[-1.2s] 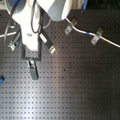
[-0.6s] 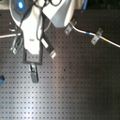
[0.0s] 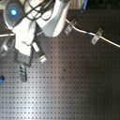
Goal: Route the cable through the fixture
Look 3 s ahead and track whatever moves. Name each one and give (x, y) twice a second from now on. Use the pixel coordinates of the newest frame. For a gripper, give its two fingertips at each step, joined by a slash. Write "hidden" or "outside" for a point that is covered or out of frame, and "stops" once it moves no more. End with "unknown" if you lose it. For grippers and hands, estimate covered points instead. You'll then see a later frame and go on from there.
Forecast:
white cable with colored bands: (60, 19) (59, 21) (59, 21) (58, 21) (58, 22) (58, 23) (57, 24)
robot gripper: (29, 35)/(30, 33) (22, 34)/(23, 31) (22, 33)/(23, 31) (23, 35)/(23, 33) (24, 38)/(24, 36) (24, 39)/(24, 37) (23, 39)/(23, 36)

